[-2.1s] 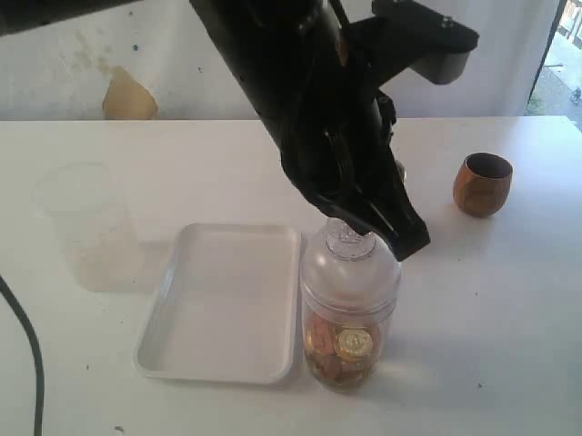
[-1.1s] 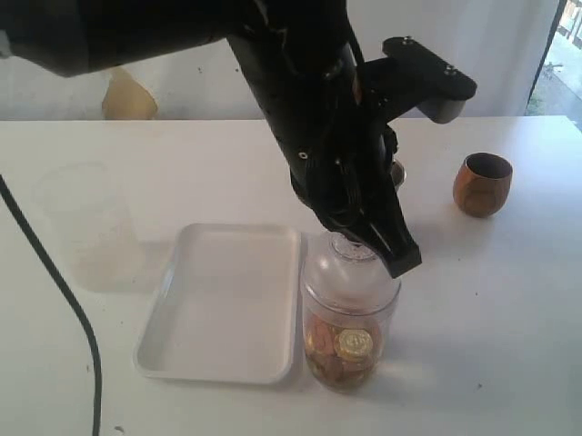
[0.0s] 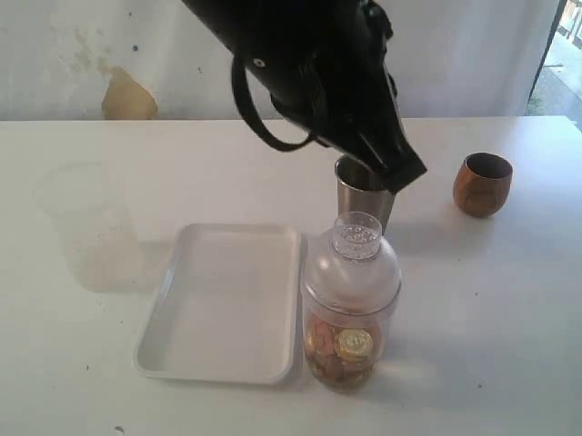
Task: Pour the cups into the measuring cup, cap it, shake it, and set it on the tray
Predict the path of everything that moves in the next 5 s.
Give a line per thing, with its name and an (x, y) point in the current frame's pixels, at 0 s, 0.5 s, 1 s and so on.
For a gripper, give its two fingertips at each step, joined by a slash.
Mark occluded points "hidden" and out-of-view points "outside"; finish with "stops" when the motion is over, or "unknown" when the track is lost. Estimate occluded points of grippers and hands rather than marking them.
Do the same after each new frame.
clear plastic shaker with strainer lid: (349, 302) (349, 302) (349, 302) (349, 302) (349, 302) (351, 302) (353, 302) (356, 300) (362, 296) (367, 293) (369, 290)
robot's left gripper: (386, 143)/(386, 144) (326, 142)/(368, 194) (313, 131)/(387, 228) (310, 133)/(402, 210) (302, 213)/(390, 316) (280, 274)/(349, 354) (326, 280)/(386, 359) (348, 268)/(409, 338) (345, 278)/(405, 347) (364, 249)/(428, 319) (364, 260)/(417, 318)

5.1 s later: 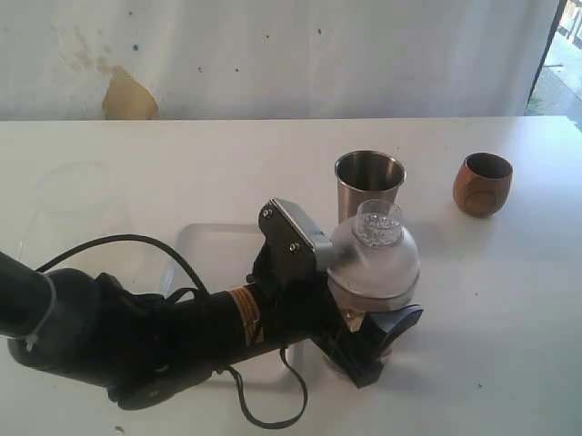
clear plastic shaker with strainer lid: (369, 290) (389, 236) (316, 193) (274, 181) (248, 154) (204, 127) (86, 80) hidden (2, 156) (3, 155) (6, 144)
robot's left gripper: (364, 260)/(417, 317) (389, 194)/(451, 266) (289, 149)/(351, 201) (300, 162)/(358, 228) (271, 136)/(333, 190) (221, 112)/(288, 158) (17, 41)/(103, 76) outside outside/(9, 202) outside/(5, 192) outside/(6, 176)

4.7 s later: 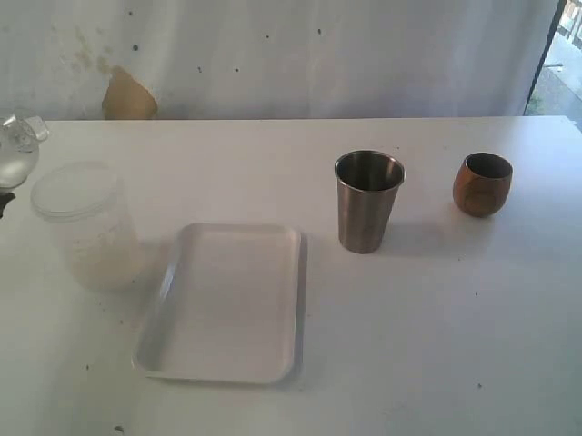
clear plastic shaker with strainer lid: (5, 154) (7, 137) (10, 139) (11, 146) (12, 148) (11, 146) (11, 144) (11, 140) (12, 125) (13, 116) (13, 116)
robot's left gripper: outside/(8, 193) outside/(10, 171) outside/(19, 174) (1, 107)/(17, 178) (12, 106)/(7, 175) (12, 97)/(1, 166) (14, 100)/outside (17, 97)/outside (23, 80)/outside (27, 69)/outside (28, 69)/outside

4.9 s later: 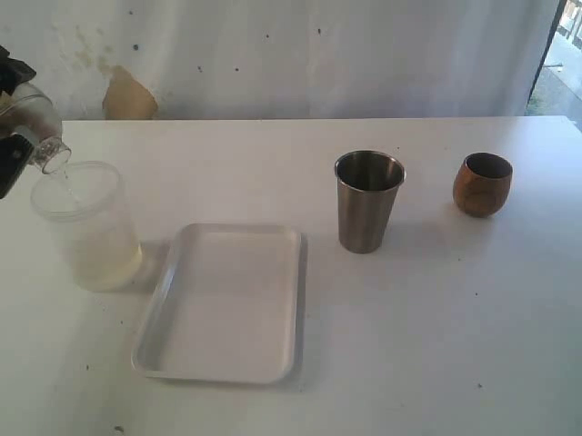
clear plastic shaker with strainer lid: (13, 116) (13, 116) (13, 115) (14, 110) (15, 103) (20, 97) (26, 96) stops
robot's left gripper: (28, 69)/outside (29, 69)/outside (29, 68)/outside (29, 62)/outside (30, 51)/outside (42, 48)/(10, 103) (50, 64)/(6, 109) (51, 59)/(8, 105) stops

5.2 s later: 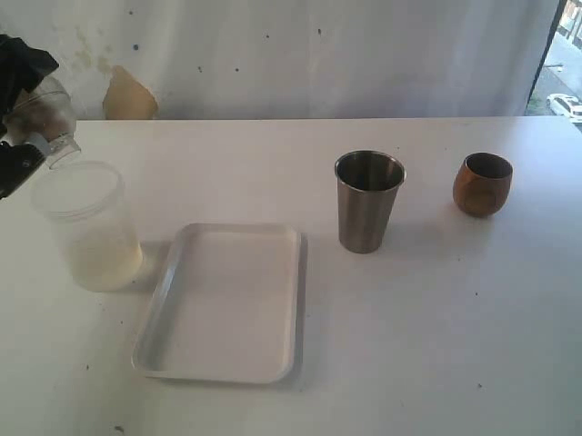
clear plastic shaker with strainer lid: (27, 96) (25, 100) (16, 102) (9, 81) (58, 50) (166, 149) (208, 195) (225, 205) (229, 208) (230, 223) (230, 223)
robot's left gripper: (50, 59)/(8, 105) (47, 64)/(6, 113) (24, 51)/(10, 118) outside/(12, 24) outside (207, 122)/(250, 173) (207, 182)/(250, 227) (232, 169)/(272, 210) (226, 175)/(274, 221) (226, 143)/(277, 191) (194, 76)/(257, 118)

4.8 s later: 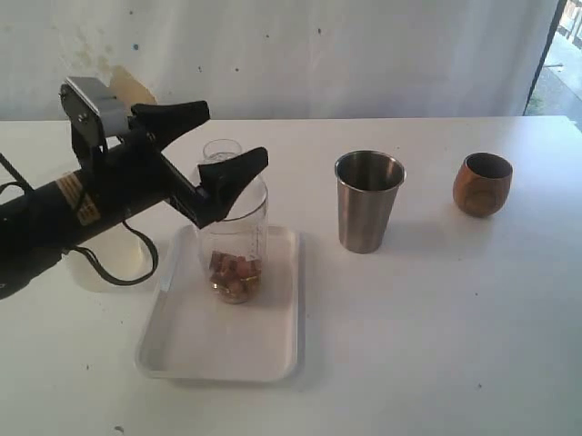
robot's left gripper: (211, 108)/(268, 153) (181, 64)/(200, 74) (111, 6)/(112, 7) outside outside outside outside outside outside outside outside

